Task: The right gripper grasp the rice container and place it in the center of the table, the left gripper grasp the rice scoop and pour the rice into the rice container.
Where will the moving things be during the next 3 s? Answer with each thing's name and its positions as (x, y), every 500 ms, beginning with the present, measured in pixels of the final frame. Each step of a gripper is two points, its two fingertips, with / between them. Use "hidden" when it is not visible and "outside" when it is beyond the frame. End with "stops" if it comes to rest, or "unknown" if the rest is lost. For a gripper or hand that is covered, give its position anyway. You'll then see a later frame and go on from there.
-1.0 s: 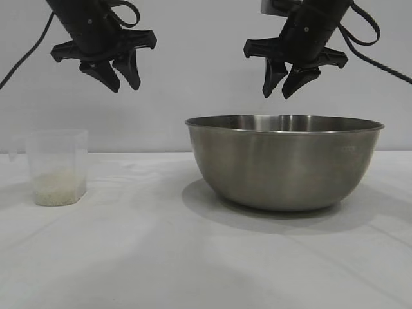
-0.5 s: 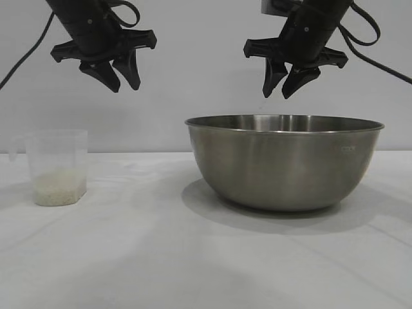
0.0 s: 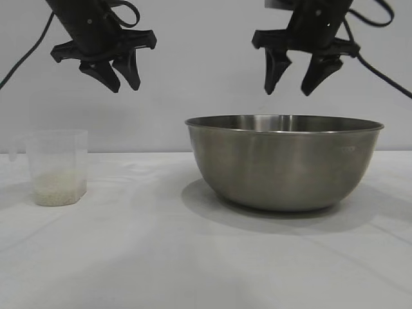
stainless steel bowl: (284, 161) (283, 161) (266, 162) (244, 163) (223, 165) stops
right gripper: (268, 94)/(306, 95) (312, 106)/(354, 108) (307, 107)/(348, 110) (288, 105)/(330, 109) (270, 104)/(311, 108) (352, 31)/(390, 34) outside

